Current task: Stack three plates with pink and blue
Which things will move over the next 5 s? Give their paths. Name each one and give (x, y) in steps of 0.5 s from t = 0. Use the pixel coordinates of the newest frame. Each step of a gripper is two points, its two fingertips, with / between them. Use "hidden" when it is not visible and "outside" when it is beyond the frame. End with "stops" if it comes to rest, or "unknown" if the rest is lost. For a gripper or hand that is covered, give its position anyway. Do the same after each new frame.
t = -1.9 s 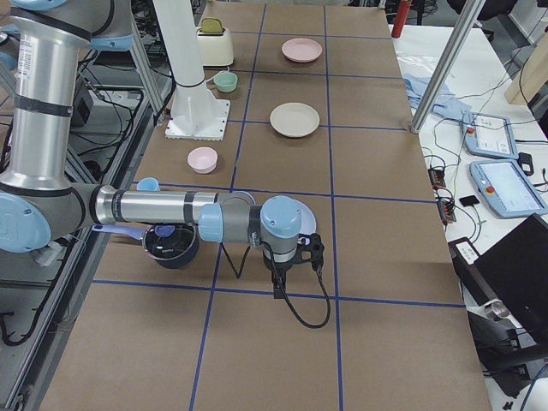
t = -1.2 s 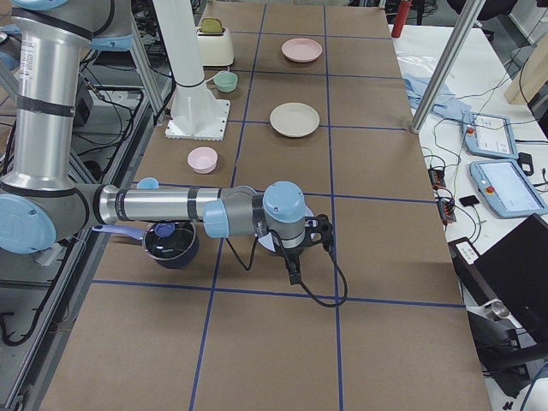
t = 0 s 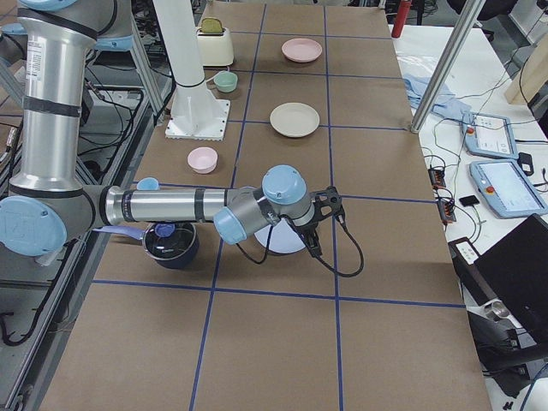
pink plate: (301, 50) (301, 50) (301, 50) (300, 50) (297, 50) (303, 56) (309, 62) (310, 72) (304, 90) (297, 109) (294, 118)
robot's left gripper: (323, 1)/(315, 8) (312, 22)/(306, 28) (307, 35)/(303, 40) (305, 40)/(303, 44) (303, 45)/(302, 47) (302, 46)/(302, 47) (317, 45)/(317, 45) (314, 70)/(314, 71) (301, 94)/(301, 94) (296, 98)/(296, 100) (301, 82)/(298, 88)
robot's right gripper: (309, 222)/(318, 250) (309, 219)/(316, 246) (308, 220)/(315, 247) (308, 220)/(315, 248) (308, 221)/(315, 248) (308, 220)/(315, 248) (307, 224)/(313, 252) (304, 231)/(310, 259) (304, 232)/(309, 260) (304, 232)/(309, 260) (296, 232)/(299, 259)

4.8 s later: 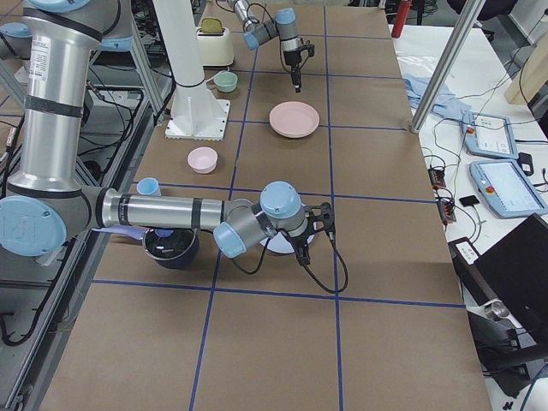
blue plate: (285, 225) (285, 225) (285, 223) (287, 216) (288, 209) (311, 166) (310, 142) (299, 126) (294, 118) stops
robot's left gripper: (300, 90)/(298, 95) (301, 80)/(299, 86) (302, 80)/(299, 85) (302, 80)/(299, 85) (302, 79)/(300, 85) (303, 74)/(300, 81) (311, 44)/(305, 51) (316, 32)/(309, 41) (316, 32)/(309, 40) (316, 31)/(309, 40) (317, 20)/(312, 30)
robot's right gripper: (302, 230)/(306, 258) (287, 235)/(288, 261) (278, 240)/(281, 261) (275, 251)/(276, 263) (289, 236)/(289, 238) (310, 191)/(310, 193) (320, 146)/(320, 147) (298, 128)/(297, 130) (295, 118)/(293, 130) (309, 119)/(307, 136) (328, 148)/(332, 165)

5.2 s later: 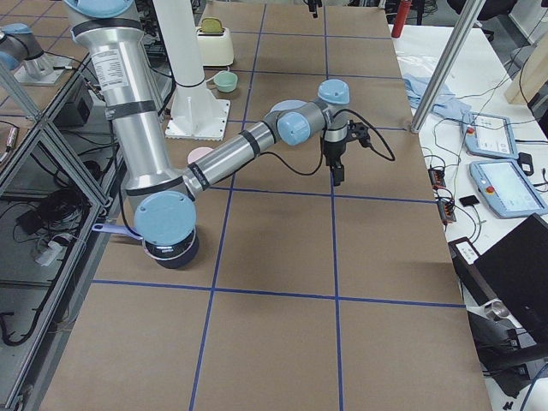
robot's left gripper: (320, 11)/(315, 21) outside/(317, 3) outside outside stops
robot's right gripper: (328, 168)/(336, 187) (301, 231)/(308, 256) (284, 261)/(284, 290) stops

